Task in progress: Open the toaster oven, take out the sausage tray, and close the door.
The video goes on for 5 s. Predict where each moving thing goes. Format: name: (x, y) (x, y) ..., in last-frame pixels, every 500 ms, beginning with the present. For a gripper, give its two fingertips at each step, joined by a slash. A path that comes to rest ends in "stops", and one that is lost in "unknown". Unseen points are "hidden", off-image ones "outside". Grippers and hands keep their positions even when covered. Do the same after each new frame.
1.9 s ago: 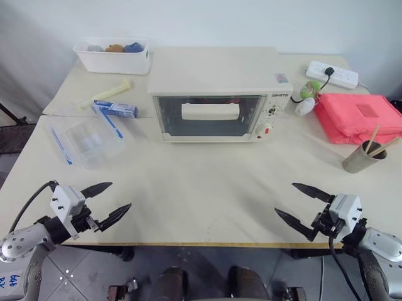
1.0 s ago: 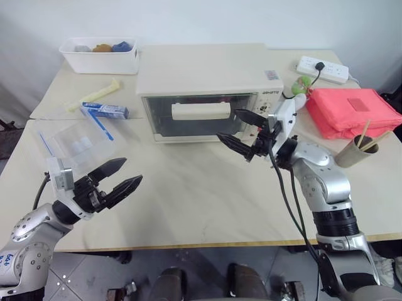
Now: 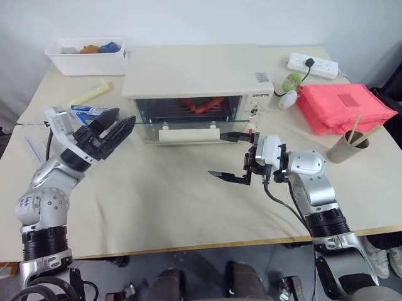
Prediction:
glass oven door with white handle: (189, 132) (190, 133) (192, 135) (193, 146) (194, 157) (190, 164) (189, 165) (187, 165) (184, 165) (181, 163) (186, 162)
metal baking tray: (189, 103) (190, 103) (192, 103) (193, 103) (194, 103) (188, 103) (185, 104) (182, 104) (178, 106) (178, 122) (189, 140)
red sausage: (188, 103) (188, 103) (190, 103) (192, 103) (193, 103) (188, 104) (184, 104) (181, 104) (178, 105) (175, 122) (184, 146)
red sausage: (209, 105) (210, 105) (212, 105) (213, 105) (214, 105) (210, 104) (207, 104) (203, 105) (202, 106) (202, 126) (216, 141)
left gripper: (119, 108)/(136, 116) (108, 109)/(116, 114) (139, 120)/(136, 131) (148, 137)/(146, 145) (156, 154)/(155, 158) (153, 164)/(159, 170) (137, 158)/(153, 174) (138, 143)/(155, 158) (140, 119)/(159, 134) (143, 109)/(158, 124) (134, 119)/(147, 129)
right gripper: (219, 136)/(208, 172) (219, 138)/(208, 174) (221, 140)/(209, 176) (224, 134)/(205, 168) (226, 128)/(201, 161) (205, 108)/(184, 136) (203, 108)/(189, 120) (184, 113)/(186, 117) (183, 115)/(184, 119) (181, 138)/(183, 141) (198, 158)/(200, 161)

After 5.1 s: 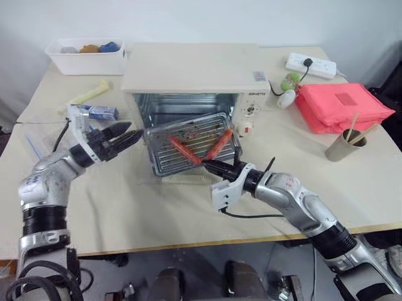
glass oven door with white handle: (187, 161) (188, 161) (188, 161) (187, 162) (192, 162) (192, 162) (193, 159) (197, 117) (197, 118) (200, 117) (205, 117)
metal baking tray: (192, 144) (187, 146) (182, 150) (185, 156) (154, 171) (116, 177) (97, 177) (93, 181) (148, 186) (195, 185) (220, 187)
red sausage: (186, 150) (179, 162) (173, 174) (178, 182) (155, 196) (129, 206) (100, 203) (95, 208) (134, 209) (171, 201) (204, 200)
red sausage: (219, 144) (217, 144) (212, 146) (216, 149) (183, 156) (151, 158) (106, 156) (105, 160) (163, 172) (213, 179) (243, 191)
left gripper: (132, 122)/(144, 130) (142, 142)/(148, 147) (158, 158)/(155, 162) (161, 163)/(158, 167) (132, 183)/(131, 190) (104, 203)/(104, 208) (88, 204)/(89, 209) (84, 208)/(85, 213) (126, 202)/(127, 207) (165, 191)/(163, 196) (194, 184)/(191, 187)
right gripper: (202, 161)/(204, 165) (200, 162)/(202, 166) (196, 165)/(199, 169) (201, 170)/(203, 175) (239, 159)/(239, 186) (253, 182)/(254, 184) (233, 172)/(234, 174) (238, 120)/(238, 123) (265, 153)/(261, 175) (293, 184)/(283, 217) (305, 192)/(291, 224)

